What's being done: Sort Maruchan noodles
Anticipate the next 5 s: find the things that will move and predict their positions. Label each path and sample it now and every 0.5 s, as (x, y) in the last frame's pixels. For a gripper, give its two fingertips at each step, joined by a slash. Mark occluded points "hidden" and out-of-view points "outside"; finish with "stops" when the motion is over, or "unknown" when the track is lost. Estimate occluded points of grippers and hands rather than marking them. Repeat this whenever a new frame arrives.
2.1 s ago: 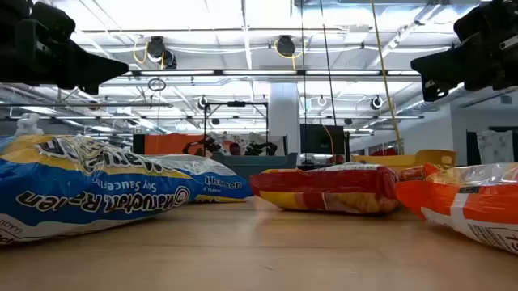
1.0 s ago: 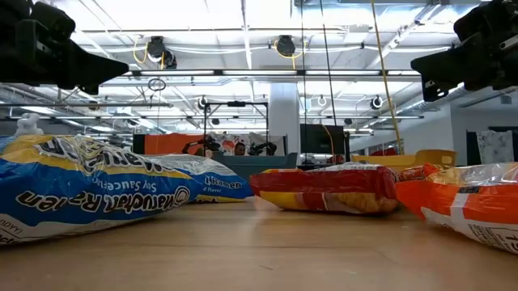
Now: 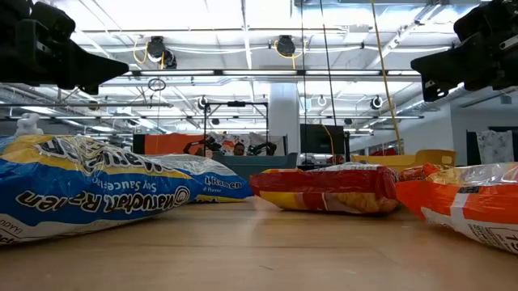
robot's left gripper: (129, 69)/(128, 69) (129, 69)/(128, 69) (129, 69)/(128, 69) (129, 69)/(128, 69) (129, 59)/(129, 58) (128, 38)/(127, 37) (127, 24)/(126, 22) (150, 38)/(149, 37) (168, 39)/(168, 38) (173, 49)/(173, 48) (176, 39)/(176, 38)
robot's right gripper: (415, 73)/(415, 73) (415, 73)/(415, 73) (415, 73)/(415, 73) (415, 73)/(415, 73) (405, 60)/(405, 60) outside (349, 4)/(349, 4) (378, 78)/(378, 78) (407, 110)/(407, 111) (442, 138)/(440, 136) (463, 170)/(458, 166)

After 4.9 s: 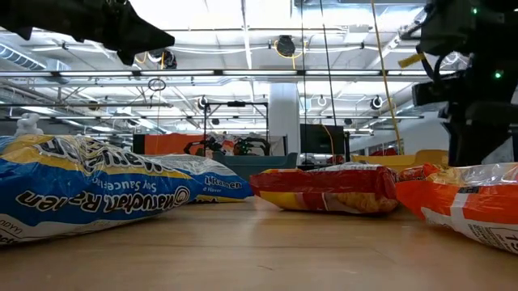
blue and yellow ramen packet: hidden hidden hidden hidden (371, 154) (362, 124) (342, 91) (345, 87) (355, 96) (368, 103) (367, 115)
robot's left gripper: (176, 41)/(176, 40) (177, 43)/(177, 38) (177, 43)/(177, 38) (177, 42)/(177, 37) (175, 55)/(174, 51) (166, 73)/(165, 68) (151, 65)/(148, 57) (148, 82)/(145, 74) (157, 89)/(154, 80) stops
robot's right gripper: (461, 167)/(456, 164) (457, 188)/(452, 183) (451, 191)/(448, 189) (437, 178)/(437, 178) (396, 133)/(396, 133) (364, 85)/(364, 85) (349, 56)/(349, 56) (351, 57)/(351, 57) (368, 65)/(368, 65) (376, 69)/(376, 69) (376, 82)/(376, 82)

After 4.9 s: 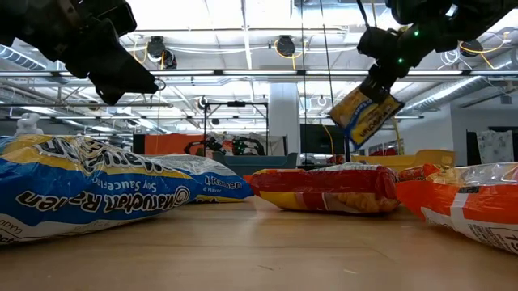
blue and yellow ramen packet: (366, 113) (372, 120) (379, 127) (385, 133) hidden hidden hidden hidden hidden hidden hidden
robot's left gripper: (157, 90)/(154, 81) (158, 90)/(154, 82) (161, 84)/(157, 77) (161, 84)/(157, 75) (157, 81)/(152, 72) (157, 81)/(153, 72) (167, 87)/(165, 80) (176, 96)/(175, 91) (160, 90)/(157, 83) (154, 59)/(149, 48) (157, 60)/(152, 50)
robot's right gripper: (374, 82)/(374, 82) (394, 72)/(394, 72) (393, 91)/(393, 91) (391, 101)/(392, 101) (386, 101)/(392, 98) (364, 82)/(371, 79) (329, 58)/(335, 59) (311, 35)/(314, 42) (260, 56)/(264, 64) (248, 122)/(253, 128) (256, 169)/(263, 171)

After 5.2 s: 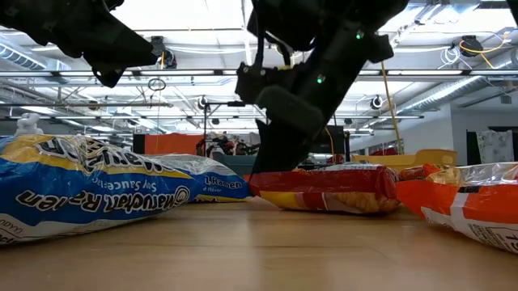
blue and yellow ramen packet: (194, 179) (192, 178) (193, 166) (244, 90) (275, 76) (305, 66) (314, 64) (280, 61) (258, 18) (259, 10) (257, 14)
robot's left gripper: (157, 60)/(152, 50) (156, 61)/(151, 51) (151, 62)/(146, 52) (150, 63)/(145, 53) (146, 63)/(140, 52) (153, 66)/(148, 57) (163, 73)/(159, 65) (175, 49)/(164, 33) (184, 34)/(178, 5) (205, 29)/(211, 4) (239, 19)/outside
robot's right gripper: (257, 182)/(264, 182) (242, 204)/(249, 203) (240, 165)/(240, 165) (259, 58)/(259, 58) (299, 39)/(299, 39) (314, 33)/(314, 33) (315, 38)/(315, 38) (285, 33)/(285, 33) outside outside outside

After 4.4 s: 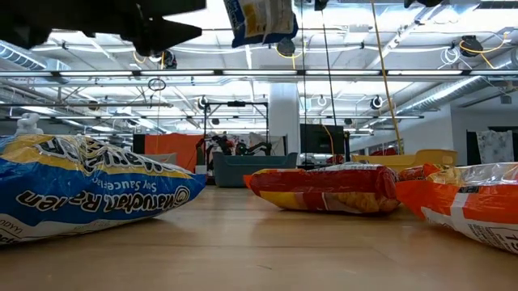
blue and yellow ramen packet: (260, 10) (257, 14) (254, 18) (253, 16) (240, 17) (246, 16) (252, 21) (257, 31) (266, 48) (268, 56) (268, 60)
robot's left gripper: (203, 30)/(207, 3) (235, 19)/outside (243, 26)/(264, 5) (245, 21)/(256, 16) (232, 23)/(242, 32) (226, 17)/(230, 39) (234, 13)/(231, 42) (239, 12)/(233, 41) (253, 30)/(245, 56) (257, 35)/(248, 60) (257, 40)/(249, 63)
robot's right gripper: outside outside outside outside outside outside (280, 21)/(285, 37) (302, 36)/(305, 72) (310, 51)/(312, 94) (302, 41)/(300, 89) (306, 25)/(301, 74)

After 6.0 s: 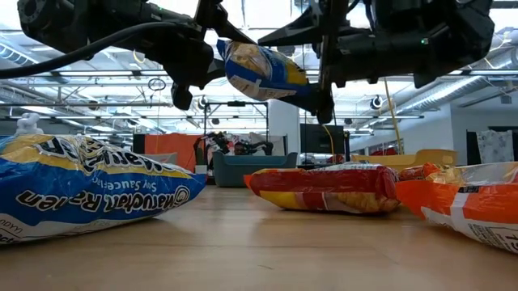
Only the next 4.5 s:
blue and yellow ramen packet: (265, 71) (266, 67) (266, 66) (266, 67) (253, 76) (239, 179) stops
robot's left gripper: (257, 46)/(249, 68) (257, 45)/(249, 68) (256, 45)/(249, 69) (256, 43)/(250, 73) (238, 42)/(235, 89) (220, 49)/(222, 93) (220, 45)/(232, 83) outside outside outside
robot's right gripper: (265, 45)/(269, 90) (265, 50)/(268, 82) (266, 54)/(267, 78) (265, 54)/(266, 77) (266, 53)/(267, 75) (276, 56)/(277, 62) (276, 74)/(278, 83) (274, 67)/(274, 76) (234, 98)/(242, 108) (246, 137)/(254, 141)

